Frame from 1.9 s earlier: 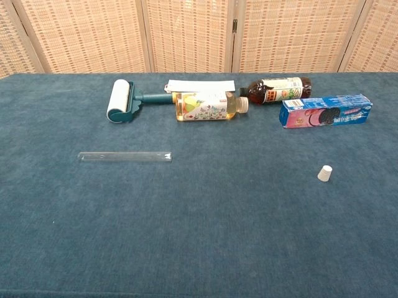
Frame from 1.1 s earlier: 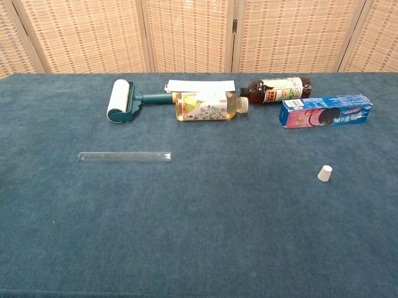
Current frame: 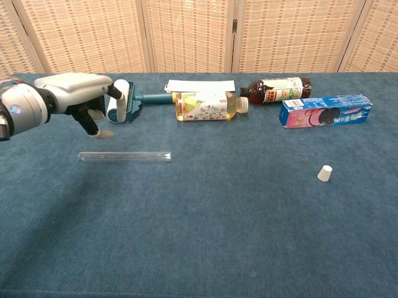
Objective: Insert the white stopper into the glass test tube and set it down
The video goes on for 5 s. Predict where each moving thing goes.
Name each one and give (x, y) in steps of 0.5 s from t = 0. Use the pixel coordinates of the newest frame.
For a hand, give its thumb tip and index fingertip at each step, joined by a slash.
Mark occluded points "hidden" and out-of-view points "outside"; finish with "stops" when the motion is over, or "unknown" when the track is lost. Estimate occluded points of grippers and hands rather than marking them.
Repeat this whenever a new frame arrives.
glass test tube: (124, 156) (124, 156) (124, 156) (124, 157) (123, 158) (121, 148) (108, 129) (90, 123) (89, 128) (90, 132) (89, 134)
white stopper: (325, 173) (325, 173) (325, 173) (325, 173) (325, 173) (325, 173) (325, 173) (325, 173) (325, 173) (325, 173) (312, 173)
left robot hand: (113, 134)/(121, 120) (123, 153)/(131, 140) (129, 160)/(136, 149) (127, 163)/(132, 153) (126, 164)/(130, 154) (124, 154)/(128, 146) (109, 136)/(115, 126) (92, 131)/(97, 120) (90, 136)/(95, 124) (91, 141)/(96, 129) (90, 143)/(96, 130)
right robot hand: outside outside outside outside outside outside outside outside (397, 146)/(369, 160) (374, 156)/(339, 171) (344, 151)/(308, 161)

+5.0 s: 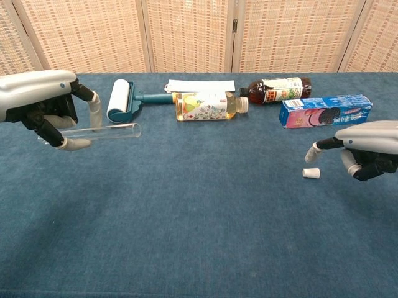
glass test tube: (89, 134) (90, 137) (89, 139) (86, 139) (84, 136) (83, 135) (82, 137) (82, 140) (82, 145) (81, 149) (80, 149)
white stopper: (312, 173) (312, 173) (309, 174) (302, 171) (298, 169) stops
left robot hand: (90, 143)/(96, 130) (90, 145)/(96, 133) (89, 147)/(96, 135) (88, 147)/(94, 135) (86, 144)/(91, 132) (85, 143)/(90, 131) (84, 145)/(90, 132) (84, 148)/(90, 135) (83, 153)/(89, 140) (83, 156)/(89, 144) (82, 157)/(88, 144)
right robot hand: (344, 151)/(308, 161) (361, 158)/(323, 168) (354, 159)/(321, 173) (339, 153)/(307, 167) (353, 121)/(312, 134) (379, 77)/(330, 88) (365, 132)/(319, 76) (343, 148)/(314, 112) (327, 161)/(309, 141) (314, 170)/(298, 154) (307, 172)/(295, 159)

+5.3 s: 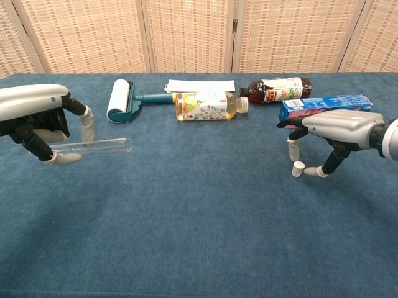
glass test tube: (80, 148) (79, 148) (79, 146) (86, 125) (117, 88) (144, 93) (153, 92) (155, 90) (154, 90) (155, 91) (154, 94)
white stopper: (298, 169) (298, 169) (298, 165) (292, 131) (260, 51) (222, 20) (210, 29) (198, 35) (198, 35) (193, 39) (190, 44)
left robot hand: (81, 156)/(87, 144) (80, 156)/(86, 144) (80, 154)/(86, 141) (87, 133)/(92, 121) (118, 97)/(122, 85) (145, 102)/(148, 91) (153, 101)/(156, 90) (155, 99)/(158, 88) (154, 101)/(156, 89) (157, 99)/(159, 89) (157, 101)/(159, 89)
right robot hand: (305, 171)/(295, 161) (302, 172)/(293, 163) (301, 166)/(294, 159) (296, 132)/(289, 125) (266, 52)/(259, 43) (229, 21)/(222, 10) (217, 30)/(209, 19) (206, 37)/(199, 26) (205, 39)/(199, 27) (201, 42)/(195, 31) (196, 47)/(190, 37)

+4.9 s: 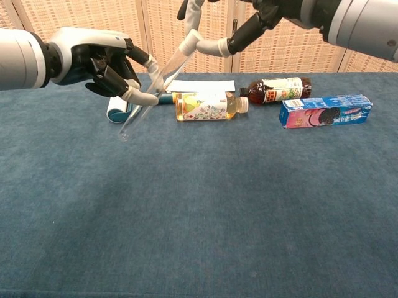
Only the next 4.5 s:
glass test tube: (155, 94) (150, 94) (149, 95) (135, 103) (146, 137) (164, 152) (167, 156) (170, 159) stops
white stopper: (190, 42) (190, 49) (193, 58) (192, 89) (200, 143) (216, 165) stops
left robot hand: (158, 101)/(160, 89) (153, 101)/(156, 89) (152, 102)/(155, 91) (142, 110)/(144, 101) (152, 145)/(155, 135) (172, 160)/(175, 151) (162, 152)/(169, 141) (118, 124)/(128, 112) (0, 78)/(7, 62) outside
right robot hand: (197, 45)/(190, 35) (194, 54)/(188, 43) (198, 66)/(192, 53) (219, 77)/(193, 30) (273, 65)/(248, 17) (294, 63)/(271, 15) (312, 62)/(289, 17) (344, 68)/(324, 27) (397, 93)/(390, 55) outside

